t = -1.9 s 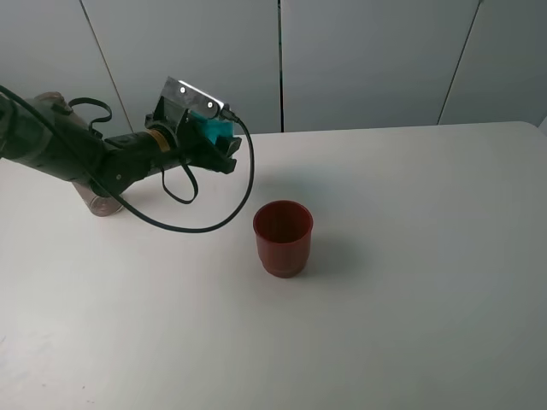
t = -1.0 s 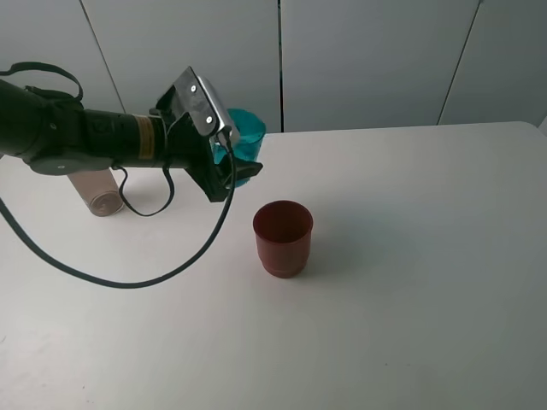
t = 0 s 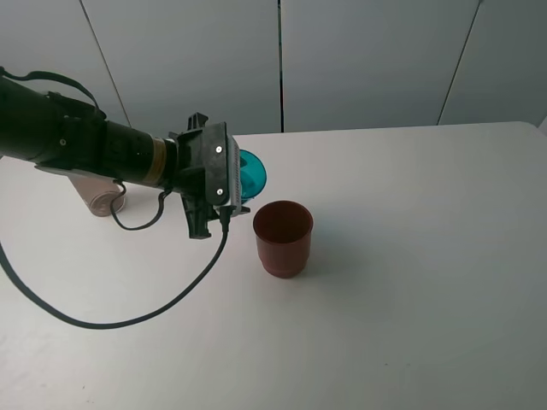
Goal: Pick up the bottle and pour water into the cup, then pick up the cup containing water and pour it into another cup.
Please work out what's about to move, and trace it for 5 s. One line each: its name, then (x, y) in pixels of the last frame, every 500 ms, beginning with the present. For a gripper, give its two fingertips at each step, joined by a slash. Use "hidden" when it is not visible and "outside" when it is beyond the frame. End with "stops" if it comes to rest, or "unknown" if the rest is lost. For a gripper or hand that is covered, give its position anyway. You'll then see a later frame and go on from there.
teal translucent cup: (235, 174) (242, 171) (249, 168) (256, 164) (258, 165) (259, 167) (260, 168) (260, 169) (260, 170) (267, 168) (271, 163)
black robot gripper: (250, 209)/(234, 151) (253, 204)/(243, 147) (256, 199)/(253, 143) (260, 193)/(262, 139) (258, 193)/(273, 142) (256, 192)/(277, 145) (253, 190)/(279, 146) (251, 188)/(281, 148) (249, 187)/(282, 149) (253, 182)/(289, 146) (255, 176)/(294, 141)

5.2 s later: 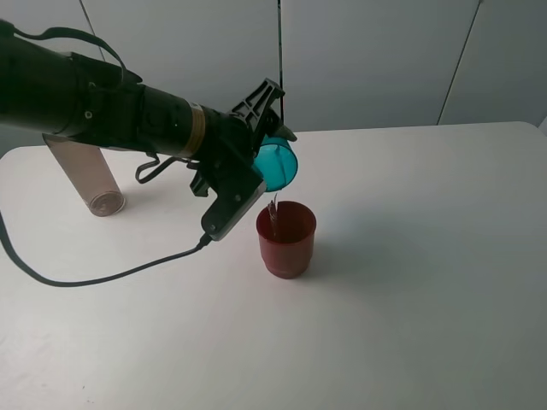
teal translucent cup: (273, 161) (275, 164) (277, 167) (279, 168) (279, 168) (278, 167) (258, 143) (239, 118) (220, 93) (229, 151) (225, 167)
black robot gripper: (256, 173)/(297, 138) (261, 174)/(303, 143) (267, 175)/(309, 149) (268, 177)/(312, 151) (271, 176)/(313, 152) (271, 175)/(311, 151) (263, 149)/(278, 130) (255, 123)/(244, 108) (248, 97)/(210, 87) (254, 154)/(218, 143) (250, 170)/(215, 158)

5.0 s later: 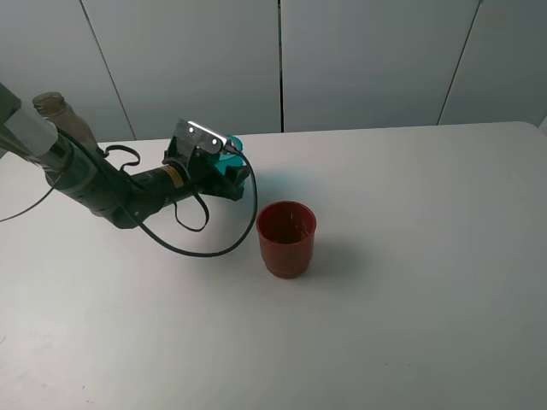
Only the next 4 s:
black robot gripper: (250, 170)/(215, 158) (251, 161)/(211, 149) (240, 134)/(199, 119) (194, 53)/(166, 28) outside outside outside outside outside

